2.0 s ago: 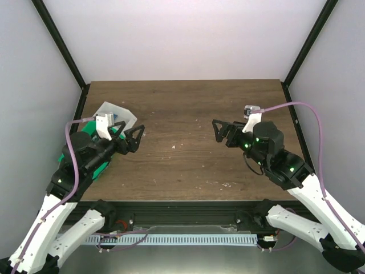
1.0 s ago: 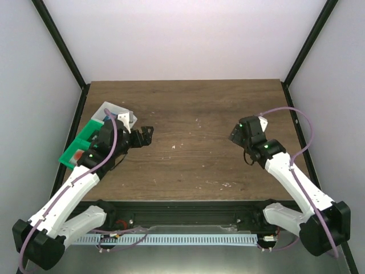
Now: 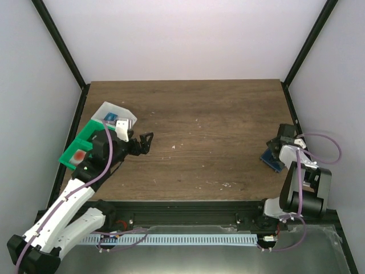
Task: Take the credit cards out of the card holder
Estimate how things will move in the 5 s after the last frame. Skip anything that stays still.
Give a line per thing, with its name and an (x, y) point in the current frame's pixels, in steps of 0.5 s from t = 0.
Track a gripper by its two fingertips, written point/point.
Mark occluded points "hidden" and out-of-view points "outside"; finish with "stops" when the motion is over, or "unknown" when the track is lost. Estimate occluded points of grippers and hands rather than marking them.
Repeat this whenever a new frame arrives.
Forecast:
blue card holder: (274, 159) (267, 160) (248, 164) (244, 165) (242, 166) (234, 174) (233, 175) (230, 174) (220, 173) (215, 171) (208, 167)
robot's left gripper: (132, 130)/(152, 133) (133, 131)/(153, 133) (131, 130)/(151, 132) (131, 130)/(151, 133) (134, 131)/(152, 134) (153, 146)/(163, 147) (159, 150)/(167, 151) (158, 149)/(168, 151) (160, 152)/(168, 153) (165, 155)/(171, 155) (169, 158)/(174, 158)
robot's right gripper: (276, 145)/(286, 160) (265, 143)/(275, 155) (234, 144)/(245, 153) (256, 147)/(263, 154) (250, 158)/(255, 164) (226, 154)/(232, 159) (233, 155)/(244, 162) (230, 163)/(244, 174) (214, 172)/(224, 178) (219, 169)/(225, 174) (217, 167)/(217, 167)

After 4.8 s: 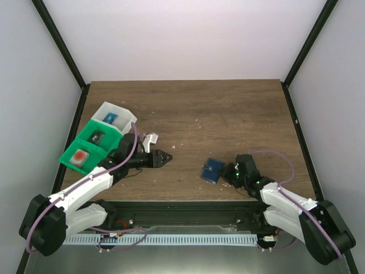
blue card holder: (213, 171) (199, 159) (194, 162) (192, 164) (192, 165) (193, 167) (189, 169) (188, 171) (187, 171) (184, 171) (181, 170)
robot's left gripper: (167, 156)/(172, 156) (179, 160)/(185, 160) (184, 161)/(191, 163) (185, 163)/(190, 164) (187, 164)/(187, 164) (179, 164)/(179, 164) (178, 166)/(178, 166) (179, 162)/(179, 162) (172, 163)/(172, 163) (166, 166)/(172, 167) (173, 171)/(173, 171)
robot's right gripper: (220, 170)/(220, 170) (206, 157)/(206, 157) (198, 159)/(198, 159) (197, 160)/(197, 160) (197, 161)/(197, 161) (200, 164)/(200, 164) (201, 165)/(207, 166) (191, 165)/(201, 166) (191, 169)/(200, 171) (191, 171)/(196, 172) (191, 169)/(196, 170)

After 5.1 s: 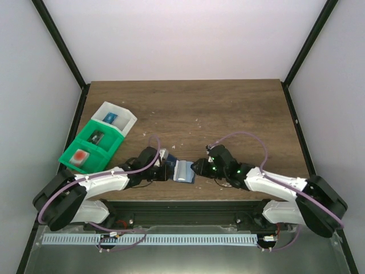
blue card holder: (181, 170) (180, 170) (180, 170) (181, 170) (180, 170) (185, 176) stops
robot's left gripper: (173, 172)/(173, 172) (174, 173)/(179, 172) (160, 166)/(170, 166) (161, 164)/(171, 165) (169, 166)/(169, 166) (172, 173)/(172, 173) stops
robot's right gripper: (192, 166)/(197, 167) (192, 169)/(199, 171) (192, 169)/(199, 170) (191, 170)/(198, 171) (192, 170)/(198, 172) (193, 171)/(201, 173) (193, 171)/(201, 175) (190, 169)/(197, 171) (186, 167)/(192, 169) (181, 167)/(187, 168) (181, 168)/(188, 169)

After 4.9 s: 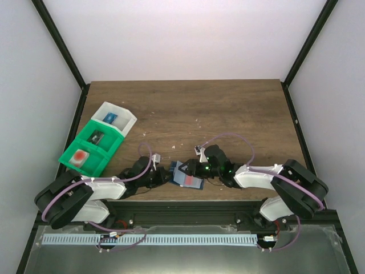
robot's right gripper: (180, 168)/(186, 169) (192, 170)/(199, 172) (193, 172)/(200, 174) (192, 171)/(200, 173) (191, 171)/(198, 174) (188, 168)/(194, 170) (188, 169)/(195, 171) (194, 172)/(201, 175) (193, 172)/(199, 174) (190, 172)/(196, 174) (190, 170)/(192, 171)

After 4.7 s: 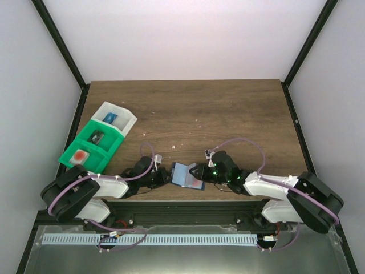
robot's right gripper: (190, 171)/(194, 172) (189, 170)/(191, 170) (189, 171)/(190, 172) (192, 172)/(195, 174) (188, 171)/(194, 173) (181, 170)/(188, 172) (185, 172)/(190, 173) (188, 175)/(193, 177) stops

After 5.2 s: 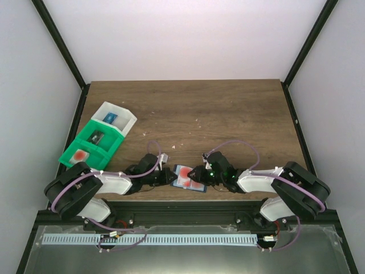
red and white credit card: (184, 176) (184, 176) (185, 176) (189, 174) (193, 170) (195, 159) (192, 150) (190, 148) (187, 146) (153, 128) (135, 126)
robot's left gripper: (177, 175)/(177, 175) (177, 175)/(177, 175) (177, 175)/(177, 175) (176, 174)/(176, 174) (173, 174)/(177, 173) (175, 163)/(181, 159) (178, 156)/(180, 153) (182, 155)/(183, 152) (183, 152)/(183, 152) (152, 132)/(152, 132) (128, 130)/(128, 130)
robot's right gripper: (189, 174)/(194, 176) (189, 175)/(192, 176) (191, 175)/(191, 175) (195, 174)/(195, 174) (200, 171)/(200, 171) (201, 160)/(201, 160) (197, 152)/(197, 152) (196, 150)/(196, 150) (195, 151)/(195, 152) (196, 152)/(199, 157) (189, 150)/(196, 151)

